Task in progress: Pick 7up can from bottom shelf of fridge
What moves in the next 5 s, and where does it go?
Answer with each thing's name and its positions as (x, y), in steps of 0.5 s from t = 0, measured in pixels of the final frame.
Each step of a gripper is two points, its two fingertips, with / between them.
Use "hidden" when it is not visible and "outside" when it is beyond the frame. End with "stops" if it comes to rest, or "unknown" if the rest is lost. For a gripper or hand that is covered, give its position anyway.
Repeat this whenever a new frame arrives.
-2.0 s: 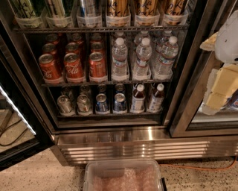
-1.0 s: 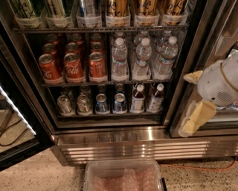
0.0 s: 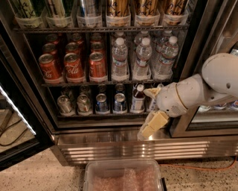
robot gripper with yellow fingers: (144, 92)/(140, 138) (137, 93)/(133, 138) (126, 98)/(120, 140) (120, 105)/(111, 143) (115, 109)/(105, 147) (109, 113)/(97, 148) (102, 117)/(89, 149) (104, 112)/(88, 151) (103, 111)/(87, 149) (101, 111)/(86, 144) (99, 112)/(86, 139)

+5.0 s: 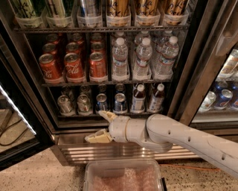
robot gripper with yellow fingers: (99, 112)/(86, 139) (96, 113)/(83, 136) (92, 111)/(78, 136) (94, 110)/(79, 137) (87, 116)/(81, 126) (90, 108)/(80, 125) (93, 102)/(80, 123) (92, 101)/(79, 119) (91, 100)/(78, 118) (90, 99)/(76, 117) (88, 96)/(73, 114)

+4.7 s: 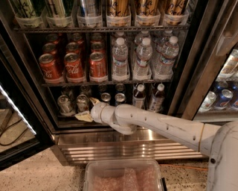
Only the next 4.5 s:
silver 7up can: (83, 104) (82, 103) (81, 104) (80, 104) (80, 104) (81, 102) (86, 100) (91, 100) (96, 102) (100, 104)
silver 7up can: (87, 93) (84, 93) (83, 93) (83, 93) (82, 93) (82, 95) (81, 102) (81, 107) stops
robot gripper with yellow fingers: (90, 98)/(75, 116) (87, 95)/(72, 113) (85, 95)/(71, 109) (84, 96)/(71, 107) (84, 95)/(71, 106) (85, 93)/(73, 105) (89, 90)/(77, 102) (94, 89)/(82, 101) (99, 91)/(86, 102) (103, 91)/(90, 103)

